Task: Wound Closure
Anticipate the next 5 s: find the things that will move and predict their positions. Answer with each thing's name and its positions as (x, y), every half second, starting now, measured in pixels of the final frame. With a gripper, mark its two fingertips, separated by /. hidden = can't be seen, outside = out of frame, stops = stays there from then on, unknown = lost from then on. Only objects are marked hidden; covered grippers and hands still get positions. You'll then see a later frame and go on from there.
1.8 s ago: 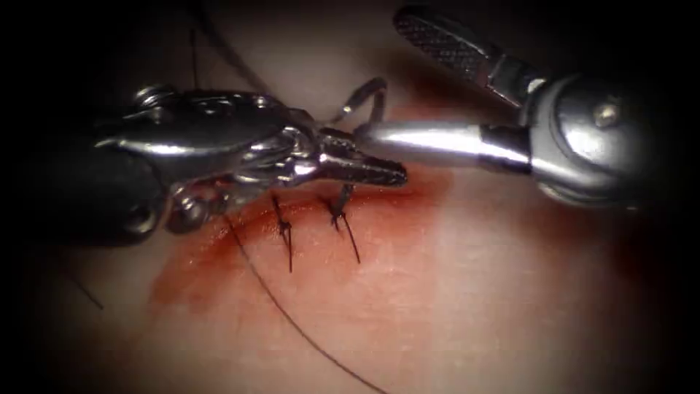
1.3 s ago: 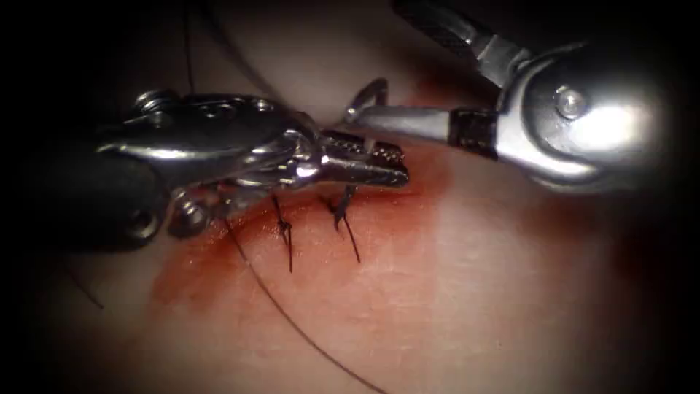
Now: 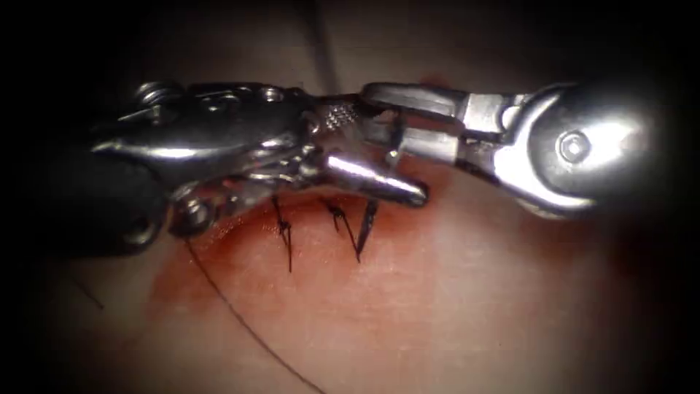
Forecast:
curved suture needle: (383, 180) (434, 144) (444, 138) (421, 143) (400, 146) (388, 143) (377, 139) (367, 148) (358, 165) (357, 183) (358, 199)
black suture thread: (211, 208) (199, 221) (197, 222) (197, 219) (199, 215) (212, 208) (225, 200) (248, 198) (278, 199) (290, 197) (299, 197)
left gripper: (377, 111)/(425, 196) (398, 144)/(425, 259) (388, 193)/(401, 258) (395, 229)/(405, 277) (399, 257)/(407, 292) (394, 258)/(401, 290) (389, 259)/(395, 289) (387, 259)/(392, 287) stops
right gripper: (363, 92)/(362, 130) (415, 79)/(412, 112) (422, 77)/(421, 109) (397, 85)/(396, 116) (374, 91)/(373, 120) (361, 89)/(361, 116) (348, 87)/(349, 113) (339, 101)/(340, 126) (331, 124)/(332, 150) (327, 145)/(329, 169) (330, 165)/(333, 188)

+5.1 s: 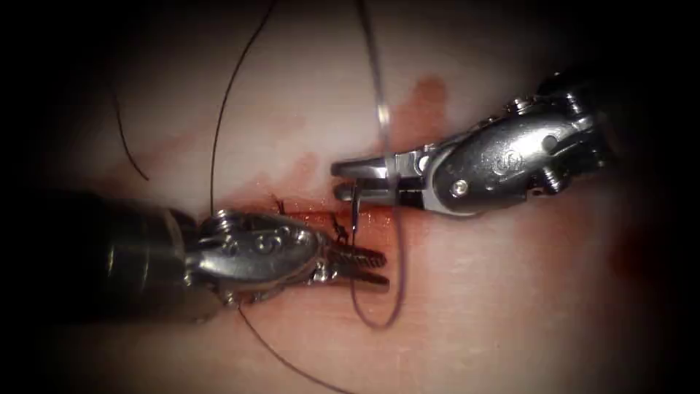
curved suture needle: (359, 201) (367, 164) (374, 142) (374, 125) (373, 117) (371, 114) (366, 121) (371, 117) (367, 112) (363, 109) (361, 112)
black suture thread: (301, 197) (287, 184) (246, 192) (230, 230) (249, 273) (257, 290) (257, 290) (257, 290) (257, 290) (256, 290) (263, 283)
right gripper: (331, 169)/(335, 192) (341, 128)/(342, 153) (345, 108)/(346, 134) (347, 88)/(346, 109) (347, 78)/(345, 94) (345, 73)/(342, 88) (337, 80)/(335, 95) (345, 76)/(342, 91) (340, 69)/(338, 82) (334, 66)/(332, 81) (332, 69)/(328, 83)

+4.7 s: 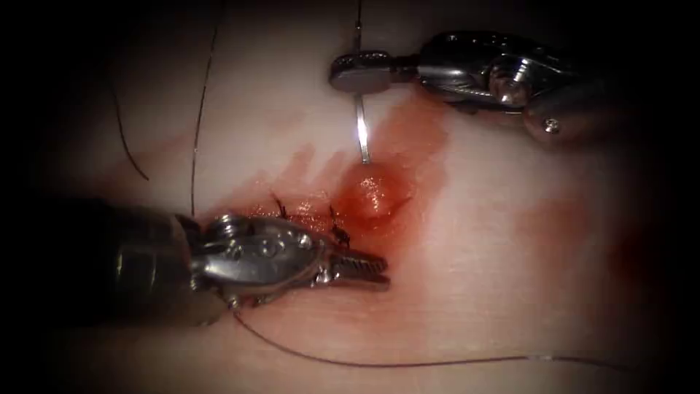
curved suture needle: (361, 108) (362, 114) (361, 120) (361, 137) (371, 177) (377, 201) (375, 190) (387, 204) stops
black suture thread: (255, 290) (268, 278) (279, 268) (275, 268) (264, 264) (264, 257) (273, 257) (280, 254) (297, 239) (306, 230) (306, 230)
left gripper: (386, 265)/(389, 283) (387, 267)/(391, 285) (387, 269)/(392, 286) (387, 269)/(391, 286) (387, 267)/(391, 284) (388, 269)/(392, 286) (388, 269)/(392, 286) (392, 272)/(395, 289) (414, 253)/(413, 311) (436, 235)/(434, 310) (446, 231)/(446, 285)
right gripper: (332, 65)/(329, 80) (331, 72)/(328, 85) (330, 81)/(326, 92) (329, 103)/(326, 112) (336, 143)/(330, 165) (348, 141)/(337, 183) (345, 98)/(335, 133) (341, 120)/(336, 141) (392, 127)/(385, 161) (416, 122)/(409, 168) (411, 125)/(403, 171)

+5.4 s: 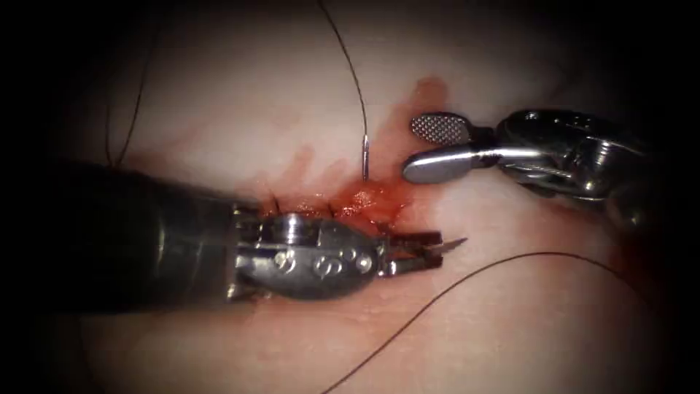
curved suture needle: (394, 221) (413, 266) (449, 311) hidden hidden hidden (351, 71) (334, 96) (366, 191) (399, 224) (398, 225)
black suture thread: (306, 230) (306, 212) (289, 177) (311, 148) (344, 120) (374, 99) (391, 100) (403, 95) (419, 106) (438, 120) (439, 118)
left gripper: (441, 238)/(442, 262) (455, 274)/(461, 298) (497, 318)/(502, 347) outside outside outside (413, 79)/(416, 120) (398, 113)/(400, 152) (423, 236)/(422, 264) (442, 281)/(438, 308) (436, 287)/(431, 311)
right gripper: (410, 125)/(402, 171) (437, 138)/(429, 189) (470, 162)/(466, 215) (461, 184)/(457, 240) (442, 205)/(436, 263) (420, 212)/(411, 268) (392, 178)/(375, 219) (418, 174)/(401, 222) (509, 143)/(499, 203) (491, 145)/(487, 199) (424, 153)/(417, 200)

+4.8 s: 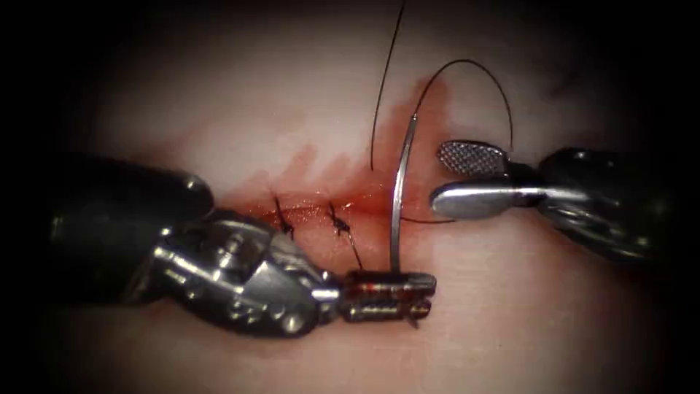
curved suture needle: (398, 224) (398, 227) (399, 229) (414, 218) (439, 198) (464, 178) (442, 178) (433, 172) (425, 132) (412, 135) (399, 137)
black suture thread: (439, 118) (439, 118) (439, 118) (443, 118) (451, 119) (459, 119) (442, 112) (397, 93) (364, 89) (382, 87) (401, 86)
left gripper: (435, 285)/(430, 309) (438, 290)/(432, 314) (439, 293)/(434, 318) (425, 269)/(423, 301) (401, 227)/(404, 271) (377, 186)/(385, 242) (378, 204)/(380, 214) (386, 198)/(386, 208) (382, 205)/(382, 213) (389, 228)/(388, 238) (396, 251)/(395, 262)
right gripper: (437, 153)/(430, 201) (403, 152)/(399, 197) (383, 168)/(387, 211) (396, 163)/(402, 200) (425, 137)/(427, 165) (453, 112)/(452, 129) (432, 113)/(431, 129) (423, 106)/(422, 121) (419, 65)/(413, 80) (404, 68)/(398, 84) (389, 71)/(384, 87)

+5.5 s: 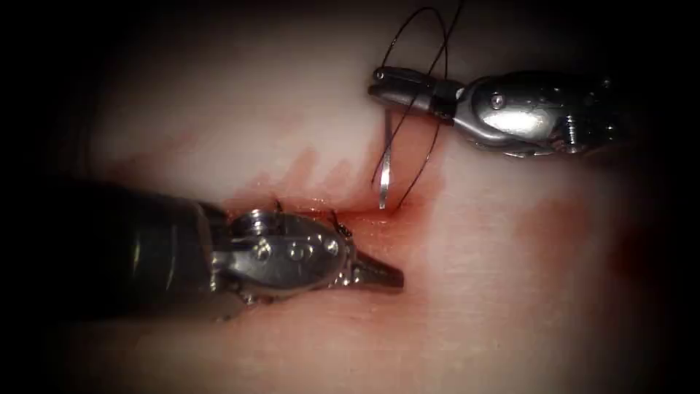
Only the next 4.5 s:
curved suture needle: (386, 139) (385, 150) (384, 161) (383, 172) (380, 176) (377, 180) (375, 184) (377, 187) (372, 195) (375, 240)
black suture thread: (419, 84) (418, 89) (417, 94) (417, 100) (411, 101) (406, 102) (401, 103) (405, 105) (388, 117) (394, 121)
left gripper: (402, 275)/(401, 286) (396, 277)/(395, 288) (390, 280)/(389, 291) (384, 282)/(383, 293) (383, 284)/(382, 294) (382, 285)/(381, 296) (381, 286)/(380, 297) (371, 287)/(370, 298) stops
right gripper: (374, 74)/(369, 91) (372, 84)/(367, 101) (370, 93)/(366, 111) (367, 103)/(364, 121) (365, 107)/(361, 126) (362, 111)/(359, 131) (360, 115)/(357, 135) (362, 118)/(360, 138) (354, 131)/(352, 149) (353, 180)/(351, 195)

